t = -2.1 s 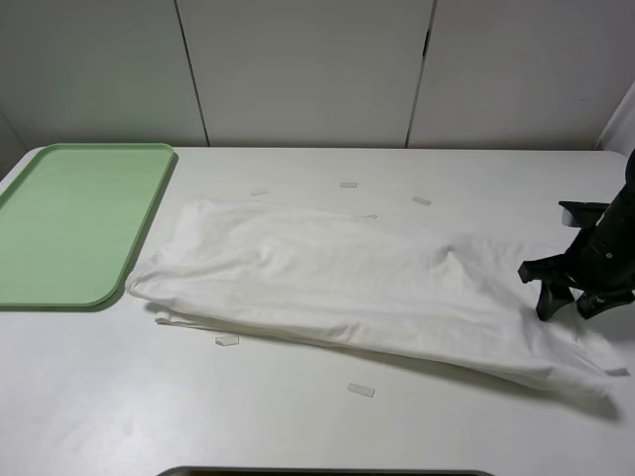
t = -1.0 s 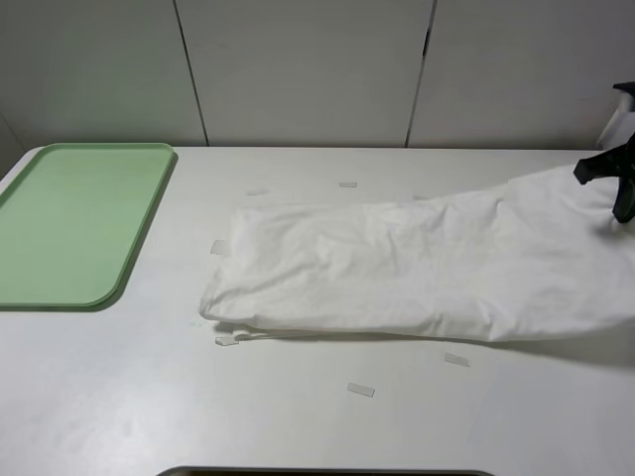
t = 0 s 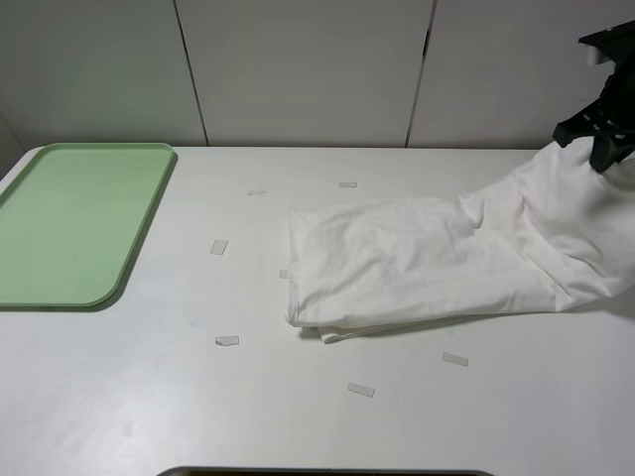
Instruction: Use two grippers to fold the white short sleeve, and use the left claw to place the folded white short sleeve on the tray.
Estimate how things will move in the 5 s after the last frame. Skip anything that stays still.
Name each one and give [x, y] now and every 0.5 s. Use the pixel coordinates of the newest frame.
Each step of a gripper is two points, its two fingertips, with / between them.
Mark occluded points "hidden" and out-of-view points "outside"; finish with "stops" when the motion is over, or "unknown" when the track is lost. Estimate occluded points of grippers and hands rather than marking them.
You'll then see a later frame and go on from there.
white short-sleeve shirt: [474, 248] [452, 257] [431, 260] [432, 256] stops
right gripper: [597, 172]/[603, 171] [539, 207]/[545, 206] [476, 209]/[507, 200] [477, 195]/[541, 174] [515, 177]/[575, 154] [583, 155]/[611, 139] [629, 141]/[633, 129] outside outside outside outside

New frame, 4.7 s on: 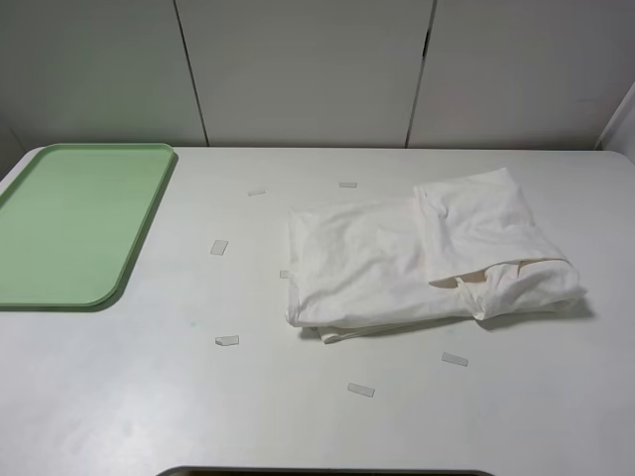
left gripper: outside outside outside outside outside outside [121, 187]/[23, 189] [192, 215]/[103, 218] [286, 252]/[207, 255] [319, 267]/[248, 270] [345, 279]/[284, 278]

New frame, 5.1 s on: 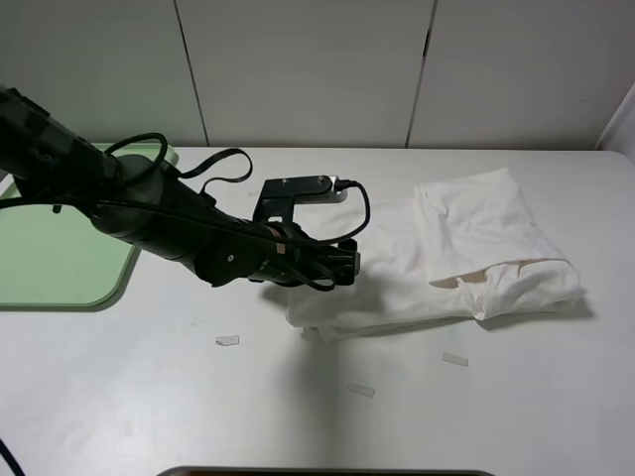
white short-sleeve shirt: [433, 255] [433, 255] [433, 255] [422, 256] [372, 259] [294, 269] [235, 277] [230, 281] [226, 286] [255, 278] [284, 270]
left gripper: [349, 281]/[290, 279] [345, 279]/[303, 278] [335, 276]/[327, 276] [325, 272]/[318, 272] [281, 261]/[274, 261] [209, 254]/[202, 253] [167, 242]/[160, 240] [185, 246]/[178, 244] [202, 250]/[195, 248] [240, 248]/[231, 245] [277, 246]/[268, 242]

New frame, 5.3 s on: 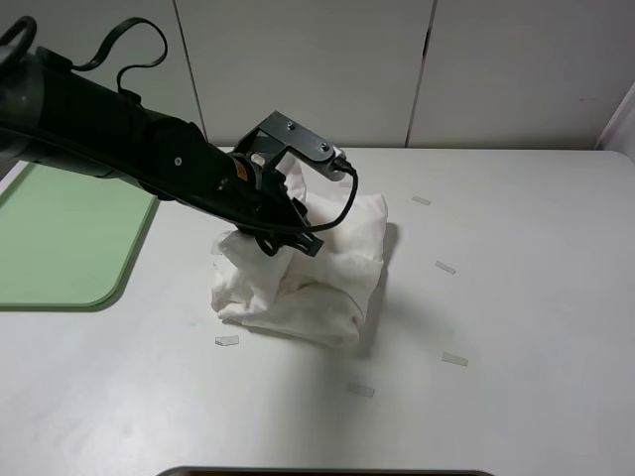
white short-sleeve shirt: [301, 266] [301, 263] [301, 263] [301, 263] [301, 263] [302, 264] [302, 265] [306, 267] [313, 269] [317, 272] [317, 272]
left gripper: [298, 245]/[288, 240] [310, 244]/[274, 223] [319, 199]/[253, 169] [270, 199]/[202, 171] [254, 210]/[185, 184] [285, 239]/[222, 213] [316, 269]/[259, 241] [346, 293]/[291, 262] [374, 314]/[319, 278] [395, 318]/[338, 276] [388, 254]/[320, 201]

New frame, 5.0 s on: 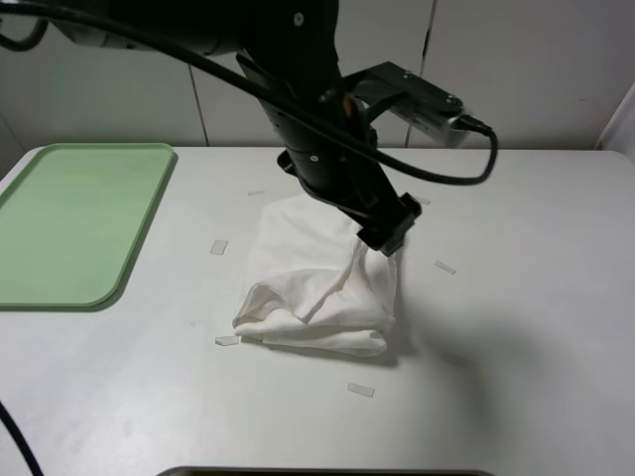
left gripper: [388, 254]/[320, 201] [330, 244]/[263, 197] [309, 291]/[247, 248] [352, 316]/[285, 271] [378, 340]/[310, 294] [399, 341]/[330, 298] [429, 312]/[352, 265] [395, 297]/[320, 246] [346, 291]/[278, 255] [301, 286]/[244, 264] [289, 281]/[272, 273]

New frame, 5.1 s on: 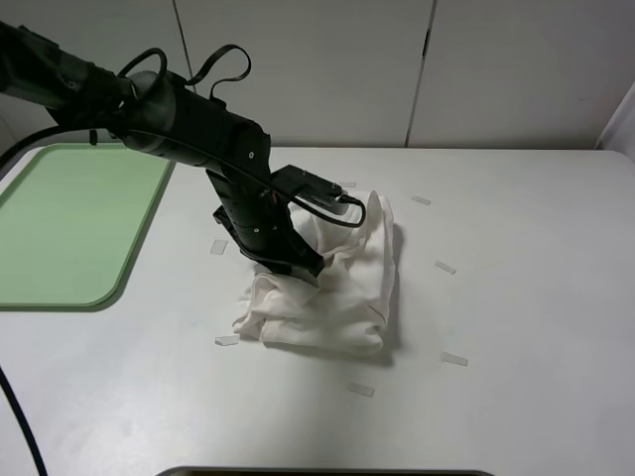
white short-sleeve shirt: [317, 275] [198, 230] [150, 223] [102, 216] [65, 210] stops
left gripper: [287, 280]/[277, 275] [171, 225]/[162, 221] [117, 220]/[107, 216] [63, 214]/[53, 210] [27, 208]/[10, 201] [48, 197]/[0, 179] [21, 152]/[0, 132] [23, 134]/[0, 122] [13, 124]/[0, 119] outside outside

